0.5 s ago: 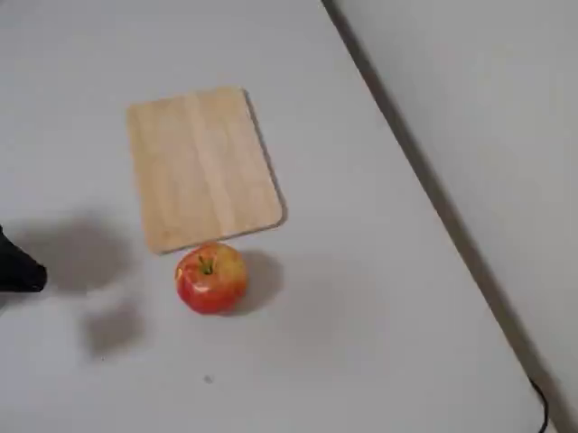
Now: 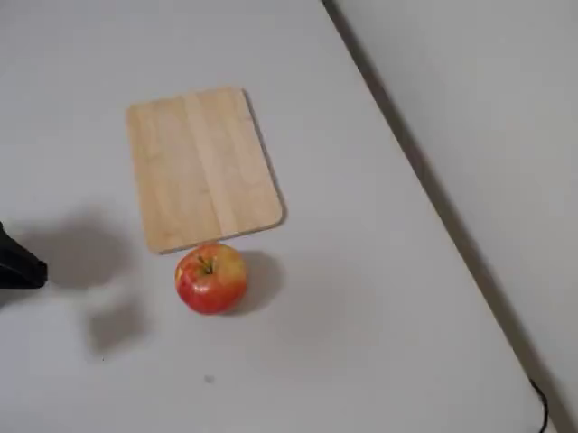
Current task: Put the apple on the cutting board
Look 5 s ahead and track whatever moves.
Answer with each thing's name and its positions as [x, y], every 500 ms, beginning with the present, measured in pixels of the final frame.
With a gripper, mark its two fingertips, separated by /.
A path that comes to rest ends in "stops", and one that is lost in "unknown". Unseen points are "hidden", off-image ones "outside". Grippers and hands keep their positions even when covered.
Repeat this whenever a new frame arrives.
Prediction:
red and yellow apple: [211, 278] [211, 278] [211, 278] [211, 278] [213, 276] [216, 270] [220, 264] [214, 233] [203, 186] [192, 138] [190, 129]
black robot gripper: [47, 266]/[44, 283] [65, 236]/[46, 278] [82, 206]/[48, 274] [145, 190]/[92, 274] [230, 201]/[163, 280] [246, 221]/[176, 282] [261, 241]/[190, 283] [257, 218]/[190, 257] [241, 167]/[183, 212] [225, 115]/[175, 167] [190, 85]/[141, 147]

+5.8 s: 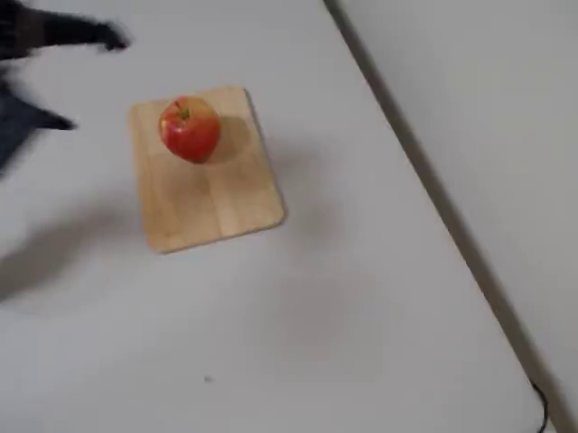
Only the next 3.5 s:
black robot gripper: [128, 44]/[77, 126] [102, 115]/[67, 176] [75, 187]/[56, 225] [49, 258]/[46, 274] stops

